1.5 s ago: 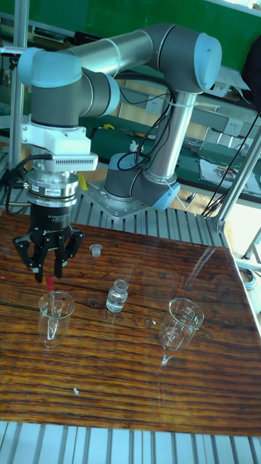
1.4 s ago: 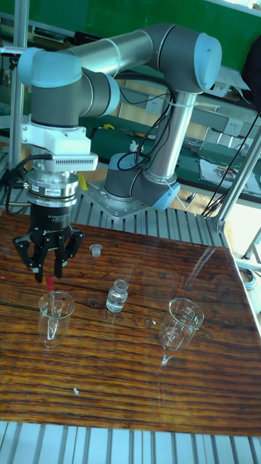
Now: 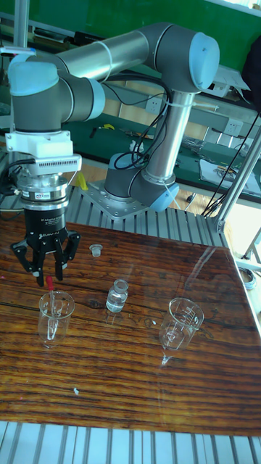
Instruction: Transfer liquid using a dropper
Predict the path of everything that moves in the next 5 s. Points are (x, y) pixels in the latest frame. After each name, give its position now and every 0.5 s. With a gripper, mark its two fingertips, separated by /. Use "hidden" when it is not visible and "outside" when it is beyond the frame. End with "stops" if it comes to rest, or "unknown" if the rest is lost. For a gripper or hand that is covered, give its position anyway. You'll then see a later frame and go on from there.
black two-finger gripper: (41, 286)/(60, 280) (42, 287)/(59, 281) (42, 288)/(59, 283) (42, 289)/(58, 284) (42, 289)/(57, 284) (41, 289)/(57, 284) stops

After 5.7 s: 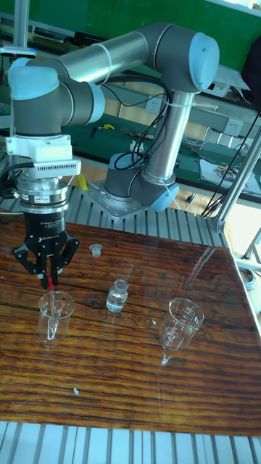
glass dropper with red bulb: (52, 304) (52, 304) (53, 304) (53, 304) (54, 304) (55, 304) (57, 303) (58, 302) (60, 300) (61, 298) (61, 295)
black two-finger gripper: (45, 289)/(55, 286) (45, 289)/(55, 286) (46, 289)/(55, 286) (47, 288)/(56, 286) (48, 288)/(57, 285) (50, 288)/(59, 285) (52, 288)/(61, 285) (54, 286)/(62, 284) (56, 284)/(64, 282) (57, 282)/(66, 281) (58, 279)/(66, 278)

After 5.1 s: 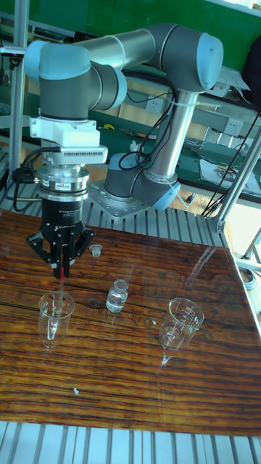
glass dropper with red bulb: (61, 294) (62, 292) (62, 291) (61, 291) (61, 292) (62, 293) (63, 293) (64, 293) (64, 293) (64, 292) (61, 288)
black two-finger gripper: (58, 278)/(66, 277) (59, 275)/(68, 274) (60, 274)/(68, 273) (61, 274)/(68, 273) (62, 275)/(68, 274) (63, 275)/(68, 275) (64, 276)/(69, 276) (65, 276)/(71, 276) (65, 276)/(71, 276) (65, 275)/(70, 275) (63, 271)/(69, 271)

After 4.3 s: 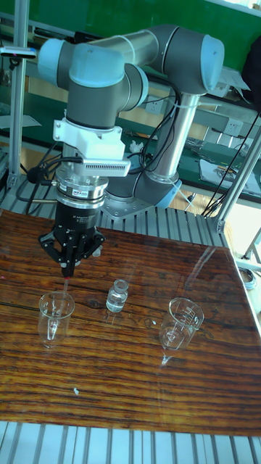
glass dropper with red bulb: (64, 294) (62, 289) (60, 285) (60, 282) (66, 277) (67, 278) (67, 278) (69, 273) (84, 266) (114, 267) (145, 268)
black two-finger gripper: (65, 276)/(71, 276) (64, 273)/(69, 273) (62, 269)/(68, 269) (63, 265)/(68, 266) (69, 260)/(75, 261) (69, 260)/(75, 261) (69, 261)/(75, 262) (71, 255)/(77, 256) (86, 247)/(92, 248) (115, 248)/(121, 249) (144, 249)/(150, 250)

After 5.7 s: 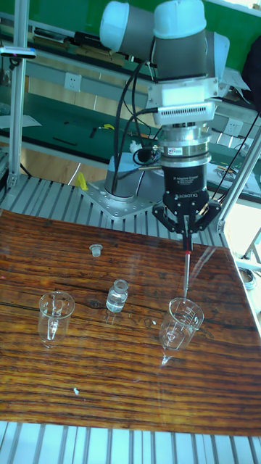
glass dropper with red bulb: (187, 269) (189, 274) (192, 279) (190, 285) (187, 295) (186, 301) (187, 306) (187, 310) (185, 313) (185, 316) (186, 318)
black two-finger gripper: (185, 251)/(190, 250) (188, 257)/(193, 257) (190, 263)/(195, 263) (189, 270)/(194, 270) (186, 279)/(190, 279) (185, 285)/(190, 285) (186, 291)/(191, 291) (186, 295)/(191, 295) (186, 299)/(190, 299) (185, 302)/(190, 302) (186, 303)/(191, 304)

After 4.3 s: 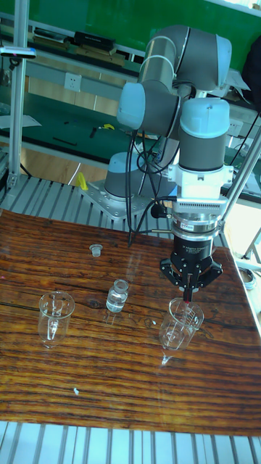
glass dropper with red bulb: (185, 315) (185, 317) (186, 319) (180, 319) (175, 318) (174, 318) (176, 317) (177, 316) stops
black two-finger gripper: (185, 301)/(190, 301) (186, 303)/(190, 303) (186, 304)/(191, 305) (180, 304)/(185, 305) (176, 303)/(180, 304) (174, 302)/(180, 303) (174, 302)/(184, 303) (174, 302)/(189, 303) (173, 301)/(193, 302) (172, 296)/(200, 296) (172, 294)/(202, 294)

